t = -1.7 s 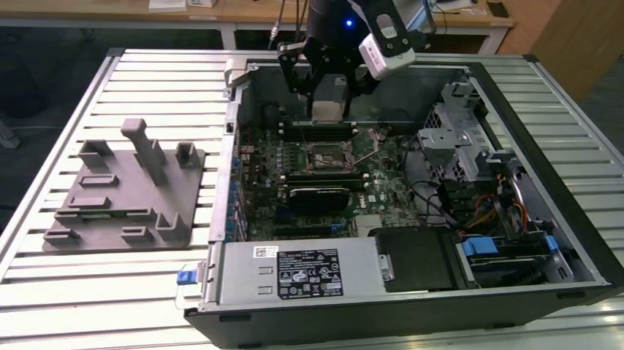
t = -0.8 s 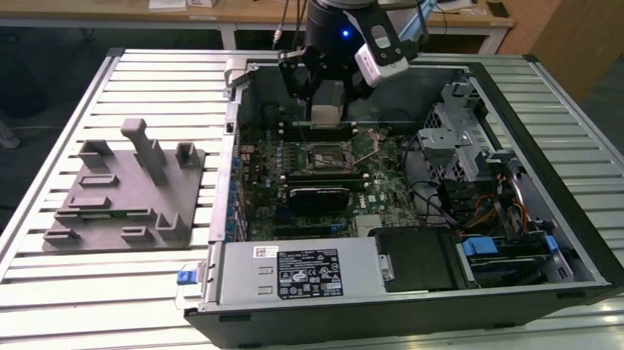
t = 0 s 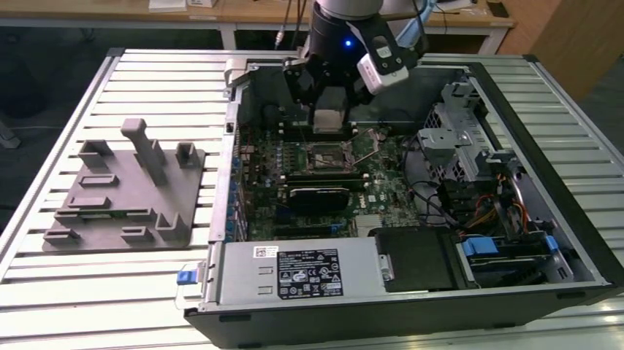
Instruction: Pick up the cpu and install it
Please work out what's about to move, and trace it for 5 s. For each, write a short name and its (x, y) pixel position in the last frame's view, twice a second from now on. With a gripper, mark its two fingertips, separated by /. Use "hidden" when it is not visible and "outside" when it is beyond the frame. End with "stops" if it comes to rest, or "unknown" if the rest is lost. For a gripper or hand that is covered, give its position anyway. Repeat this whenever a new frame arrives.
square silver CPU: (328, 120) (330, 123) (332, 126) (335, 129) (335, 132) (335, 135) (335, 137) (336, 140) (336, 143) stops
gripper: (340, 128)/(313, 128) (343, 131)/(316, 130) (346, 132)/(320, 132) (347, 135)/(321, 135) (347, 139)/(321, 139) (347, 142)/(322, 142) (347, 144)/(322, 145) (348, 146)/(323, 147) stops

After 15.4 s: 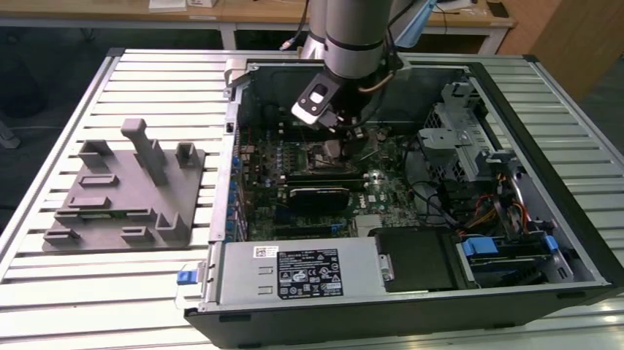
gripper: (343, 164)/(335, 146) (342, 165)/(336, 147) (341, 165)/(337, 147) (340, 166)/(338, 148) (338, 166)/(335, 148) (337, 166)/(334, 148) (337, 166)/(334, 148) (334, 167)/(332, 149) stops

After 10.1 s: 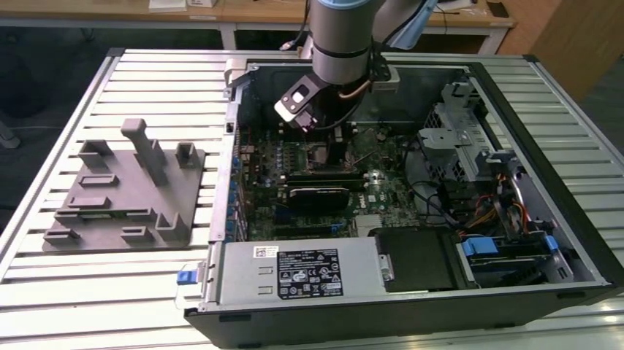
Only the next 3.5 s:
gripper: (331, 168)/(329, 147) (332, 166)/(329, 145) (332, 166)/(329, 145) (331, 163)/(329, 150) (331, 159)/(330, 154) (330, 157)/(330, 156) stops

